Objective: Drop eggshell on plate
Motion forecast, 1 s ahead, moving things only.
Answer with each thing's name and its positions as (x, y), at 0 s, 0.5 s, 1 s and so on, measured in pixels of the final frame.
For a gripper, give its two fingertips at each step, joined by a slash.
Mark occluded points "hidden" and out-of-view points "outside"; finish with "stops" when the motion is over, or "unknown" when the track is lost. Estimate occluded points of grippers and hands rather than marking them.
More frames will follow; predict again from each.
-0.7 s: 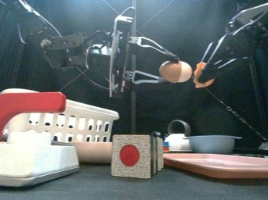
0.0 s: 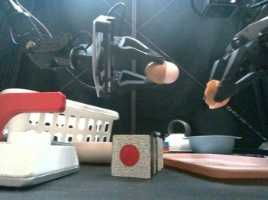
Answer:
brown eggshell half: (217, 94) (210, 132) (214, 150)
right gripper: (216, 100)/(208, 95) (206, 128)/(200, 124) (205, 144)/(200, 138)

